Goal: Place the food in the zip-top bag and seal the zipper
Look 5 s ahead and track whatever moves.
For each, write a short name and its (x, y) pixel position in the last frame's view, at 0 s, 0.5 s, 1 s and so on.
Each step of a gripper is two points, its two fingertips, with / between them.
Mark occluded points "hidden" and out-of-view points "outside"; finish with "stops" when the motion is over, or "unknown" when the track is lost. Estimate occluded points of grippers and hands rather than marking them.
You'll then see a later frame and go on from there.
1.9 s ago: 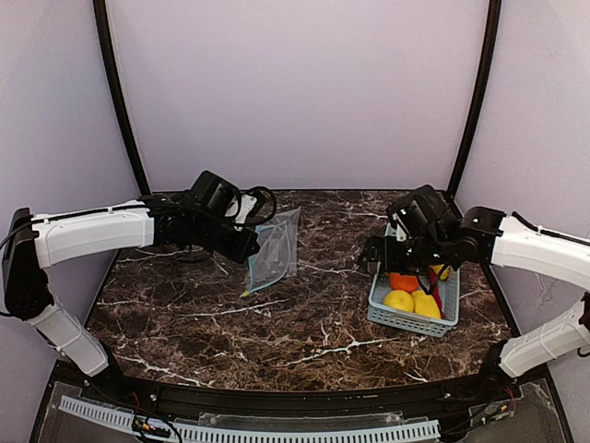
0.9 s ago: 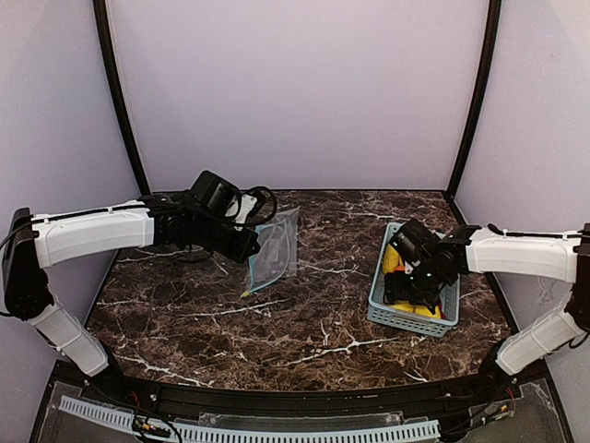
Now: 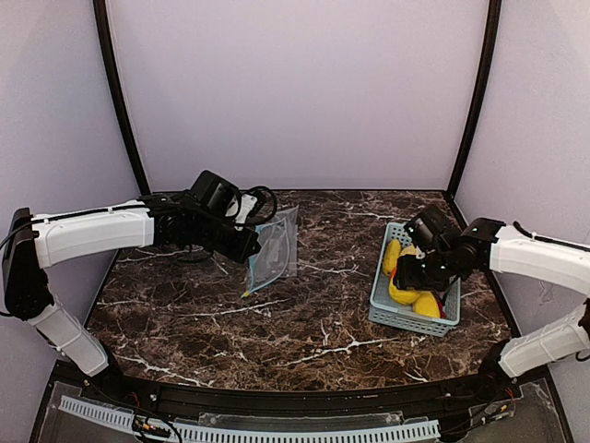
round yellow lemon: (404, 289) (384, 252) (310, 250) (268, 246) (265, 245) (267, 245) (275, 243) (278, 245) (276, 250) (271, 257) (276, 258)
right gripper: (395, 286)/(403, 274) (377, 248)/(384, 242) (305, 247)/(311, 241) (263, 244)/(269, 239) (259, 244)/(265, 238) (259, 244)/(265, 237) (266, 242)/(270, 233) (270, 245)/(270, 229) (275, 234)/(277, 219) (284, 230)/(289, 222) (282, 240)/(285, 236)

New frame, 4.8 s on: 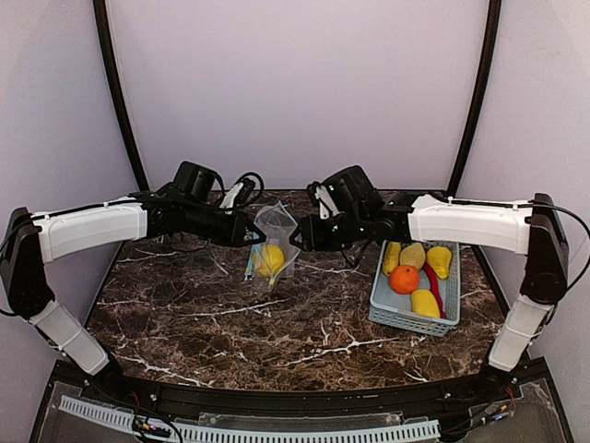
round yellow lemon: (268, 259) (285, 258) (274, 268) (277, 269) stops
orange: (404, 279) (404, 279) (404, 279) (404, 279) (404, 279) (404, 279) (404, 279) (406, 277) (388, 241) (331, 238) (284, 233)
left gripper: (265, 237)/(265, 240) (265, 237)/(264, 241) (264, 244)/(263, 248) (264, 245)/(263, 249) (264, 246)/(263, 249) (264, 246)/(263, 249) (264, 246)/(263, 249) (264, 246)/(263, 249) (268, 248)/(267, 251) (271, 248)/(270, 251) (272, 252)/(271, 255)
right gripper: (289, 240)/(293, 234) (274, 240)/(276, 237) (291, 245)/(293, 243) (308, 232)/(306, 223) (376, 260)/(374, 246) (391, 278)/(395, 264) (390, 280)/(398, 268) (393, 278)/(401, 266) (376, 239)/(384, 233) (320, 239)/(328, 232) (272, 235)/(280, 228)

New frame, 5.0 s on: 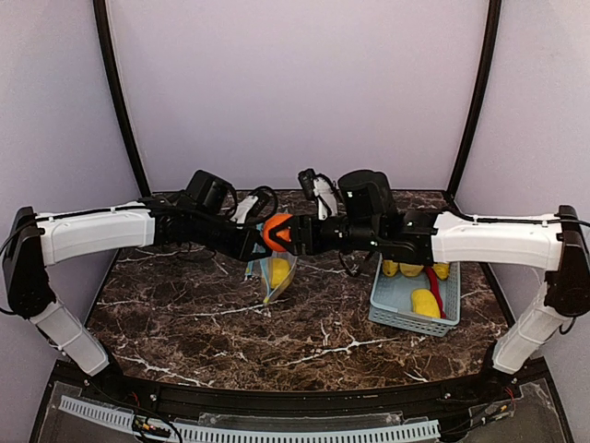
clear zip-top bag: (275, 255) (273, 254) (270, 256) (266, 257) (262, 258) (264, 255) (265, 255) (265, 254) (270, 249) (276, 238) (277, 243)
round yellow lemon: (277, 272) (271, 274) (264, 276) (259, 278) (255, 280) (254, 281) (254, 281) (254, 281) (265, 275) (289, 262) (286, 268)
orange: (281, 233) (286, 239) (283, 241) (275, 243) (265, 246) (251, 250) (250, 250) (249, 250) (259, 246) (281, 235) (279, 240)
left gripper: (272, 252)/(271, 255) (271, 252)/(270, 255) (267, 249)/(266, 253) (264, 247)/(264, 251) (263, 245)/(262, 248) (263, 245)/(262, 248) (263, 245)/(262, 248) (263, 245)/(262, 248) (262, 244)/(261, 247) (260, 235)/(259, 239) (262, 237)/(261, 241)
right gripper: (269, 234)/(277, 228) (274, 243)/(278, 233) (271, 243)/(275, 233) (265, 240)/(267, 229) (257, 235)/(257, 222) (269, 231)/(271, 221) (278, 240)/(281, 231) (281, 239)/(283, 235) (286, 230)/(287, 227) (292, 213)/(293, 210) (293, 218)/(294, 215)

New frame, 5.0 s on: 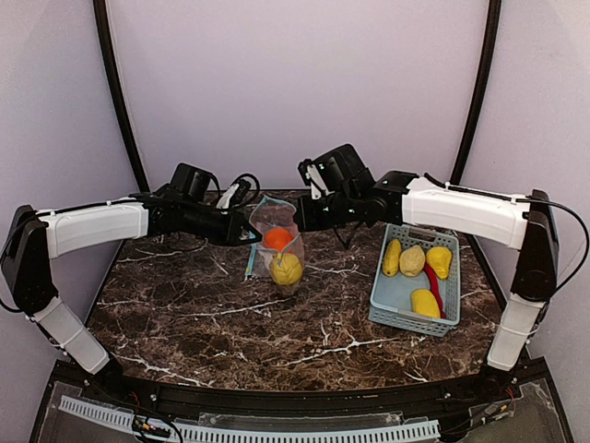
clear zip-top bag: (277, 244) (271, 249) (268, 252) (268, 252) (269, 254) (269, 254) (269, 254) (278, 261) stops
round yellow lemon: (286, 269) (264, 278) (258, 283) (258, 284) (259, 285) (259, 285) (259, 285) (268, 290) stops
orange: (278, 241) (262, 250) (254, 258) (255, 258) (257, 258) (257, 258) (257, 258) (274, 263) (273, 265) stops
pale yellow potato: (412, 261) (412, 261) (412, 261) (412, 261) (412, 261) (413, 259) (417, 245) (381, 226) (303, 238) (283, 247) (287, 259)
left gripper: (262, 237)/(261, 241) (261, 239)/(260, 243) (260, 242)/(259, 245) (262, 243)/(261, 247) (265, 246)/(264, 249) (265, 246)/(264, 249) (265, 246)/(264, 250) (275, 256)/(274, 260) stops
right gripper: (293, 219)/(294, 215) (288, 229)/(290, 221) (333, 243)/(332, 230) (390, 256)/(391, 241) (403, 258)/(407, 246) (403, 260)/(411, 249) (407, 245)/(414, 237) (371, 227)/(378, 221) (294, 241)/(300, 234) (273, 251)/(279, 242) (275, 264)/(282, 253)

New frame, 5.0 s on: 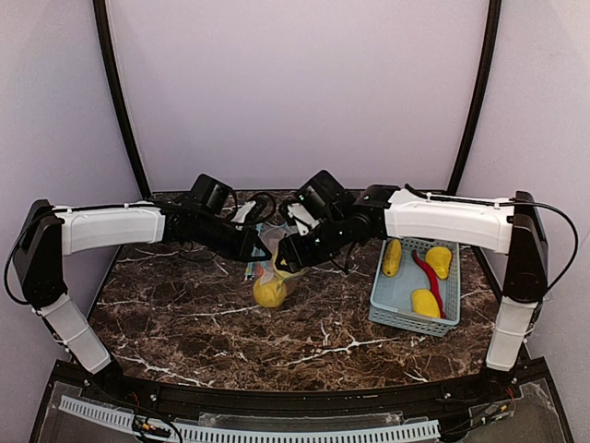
clear zip-top bag: (276, 265) (276, 264) (279, 262) (278, 261) (282, 254) (288, 254) (284, 253) (281, 252) (276, 256) stops
round yellow lemon: (269, 291) (268, 291) (266, 291) (269, 290) (285, 285) (301, 282) (295, 280) (286, 282) (278, 284) stops
orange: (269, 267) (269, 266) (267, 267) (270, 264) (284, 252) (292, 248) (287, 247) (276, 251) (261, 261) stops
left gripper: (272, 256)/(271, 259) (272, 255)/(271, 259) (271, 255)/(270, 258) (271, 253)/(270, 257) (271, 246)/(270, 250) (272, 245)/(271, 249) (271, 242)/(270, 246) (264, 239)/(263, 243) stops
right gripper: (276, 265)/(282, 254) (284, 267)/(282, 251) (304, 246)/(301, 234) (298, 250)/(299, 245) (299, 234)/(300, 230) (298, 231)/(299, 227) (292, 231)/(293, 227) (300, 226)/(299, 221) (334, 231)/(329, 218) (391, 244)/(388, 230) (409, 264)/(413, 249)

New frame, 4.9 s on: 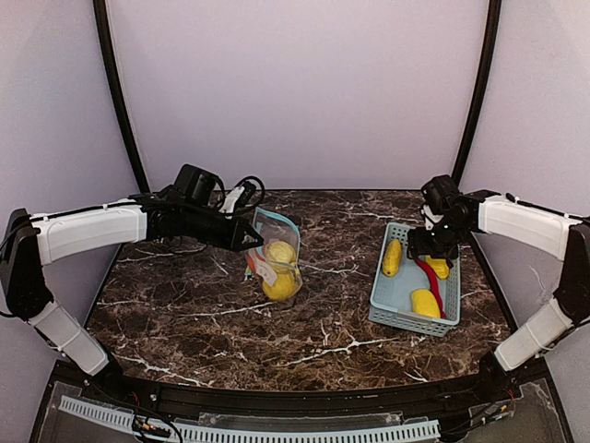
round yellow lemon: (278, 284) (278, 284) (278, 284) (278, 286) (279, 289) (280, 291) (279, 292) (275, 294) stops
orange: (261, 261) (261, 261) (261, 261) (262, 262) (266, 263) (269, 264) (268, 265) (258, 268) stops
pale yellow potato: (279, 255) (279, 255) (279, 255) (281, 256) (286, 260) (289, 264) (289, 265) (284, 268) stops
yellow mango: (426, 305) (426, 305) (424, 306) (423, 270) (388, 248) (329, 244) (290, 238) (292, 244) (290, 249) stops
right gripper: (408, 258)/(411, 244) (410, 296)/(421, 285) (409, 305)/(428, 295) (409, 264)/(422, 256) (374, 241)/(384, 235) (314, 237)/(323, 232) (274, 233)/(283, 227) (276, 241)/(283, 233) (276, 251)/(268, 233) (275, 250)/(269, 234) (275, 245)/(274, 237)

